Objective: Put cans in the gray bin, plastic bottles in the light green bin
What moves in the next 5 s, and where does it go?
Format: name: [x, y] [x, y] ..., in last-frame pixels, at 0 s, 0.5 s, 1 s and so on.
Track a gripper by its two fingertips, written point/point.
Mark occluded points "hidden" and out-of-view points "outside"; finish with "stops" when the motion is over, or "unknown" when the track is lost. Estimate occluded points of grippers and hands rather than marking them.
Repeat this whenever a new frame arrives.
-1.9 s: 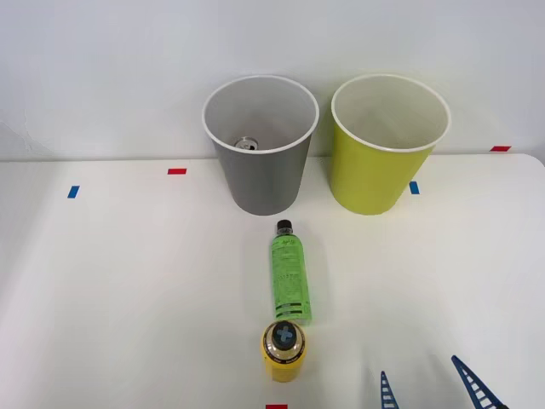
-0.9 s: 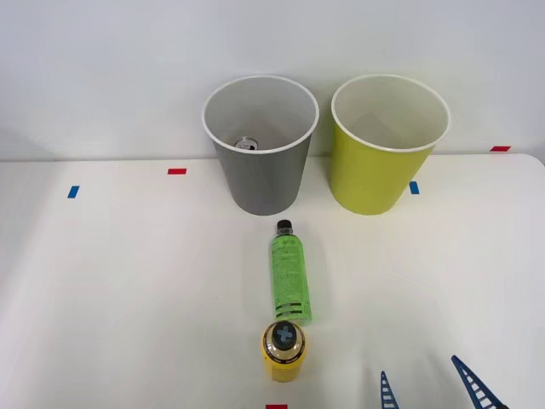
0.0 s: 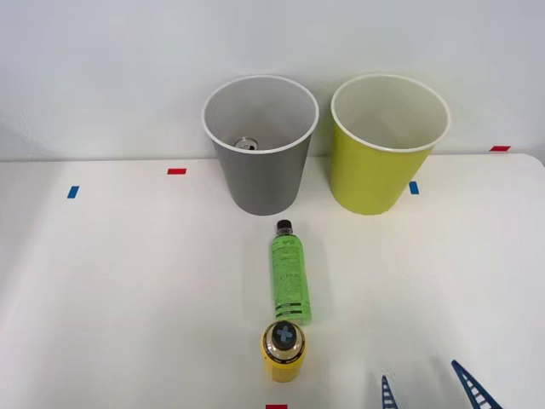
robot's right gripper: [388, 380]/[453, 366] [401, 385]/[463, 367] [387, 381]/[437, 349] [365, 385]/[407, 340] [339, 398]/[375, 337] outside/[349, 349] outside/[329, 344] [275, 393]/[310, 325] [258, 387]/[294, 320] [244, 375]/[282, 312] [248, 353]/[270, 318]

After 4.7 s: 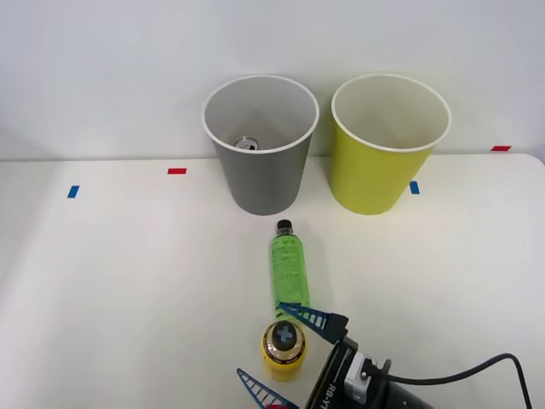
yellow plastic bottle with black cap: [284, 351] [287, 350] [293, 339] [282, 291] [334, 227] [383, 146] [403, 97] [421, 50] [418, 33] [407, 36] [376, 132]
robot's right gripper: [241, 372]/[280, 309] [257, 344]/[270, 324] [266, 329]/[275, 315] [258, 272]/[269, 260] [318, 196]/[329, 188] [368, 109]/[380, 104] [408, 35]/[419, 33] outside outside outside [382, 4]/[429, 1]

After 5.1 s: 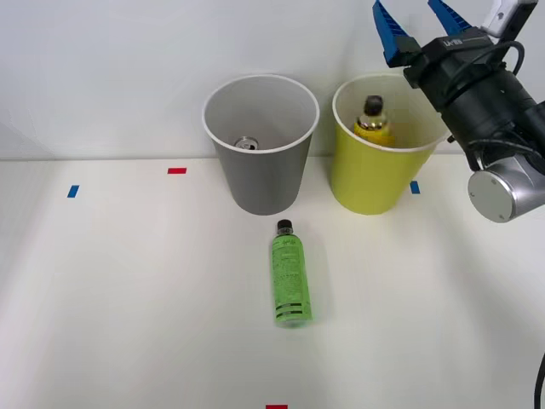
yellow plastic bottle with black cap: [372, 146] [374, 153] [375, 161] [376, 164] [373, 162] [369, 158] [366, 154] [365, 151] [365, 148] [367, 148] [369, 150]
robot's right gripper: [381, 7]/[432, 2] [403, 70]/[456, 60] [458, 151]/[516, 138] [477, 218]/[535, 215] [469, 262]/[526, 264] [456, 282]/[514, 285] [429, 287]/[481, 287] [421, 322]/[475, 320] [414, 359]/[476, 352] [407, 381]/[470, 369] [407, 393]/[470, 380]

